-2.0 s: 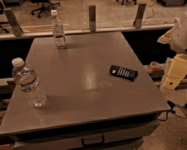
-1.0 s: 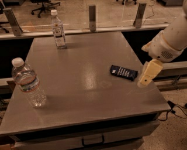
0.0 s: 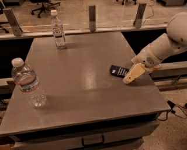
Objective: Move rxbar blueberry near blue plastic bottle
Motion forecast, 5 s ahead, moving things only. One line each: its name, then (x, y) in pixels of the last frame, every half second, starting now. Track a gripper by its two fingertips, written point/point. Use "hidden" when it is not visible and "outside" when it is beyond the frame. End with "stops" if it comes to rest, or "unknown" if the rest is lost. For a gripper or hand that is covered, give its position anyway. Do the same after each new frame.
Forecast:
robot gripper: (124, 82)/(131, 60) (124, 73)/(127, 63) (127, 62)/(127, 58) (129, 56)/(128, 53) (127, 58)/(126, 55) (126, 64)/(127, 54) (125, 76)/(132, 47) (125, 79)/(133, 52) (124, 81)/(131, 58) (123, 77)/(127, 64) (123, 74)/(125, 66)

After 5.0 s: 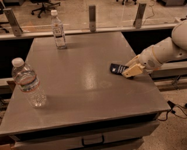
dark blue snack bar: (123, 71) (124, 67) (129, 57) (122, 57) (102, 54) (88, 52) (86, 51) (81, 47) (78, 45) (79, 46) (80, 48)
robot gripper: (123, 74)/(125, 66) (124, 71)/(127, 62) (129, 62)/(132, 51) (122, 61)/(126, 51) (102, 59)/(105, 49) (88, 56)/(91, 47) (85, 55)/(89, 46) (80, 51)/(85, 43) (77, 48)/(82, 41) (77, 49)/(83, 41) (76, 48)/(83, 40)

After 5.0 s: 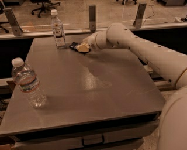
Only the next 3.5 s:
robot gripper: (76, 48)/(83, 40) (74, 51)/(92, 32) (79, 51)/(102, 30) (84, 52)/(112, 29) (90, 50)/(121, 25) (102, 39)/(133, 14) (128, 16)/(159, 0) outside

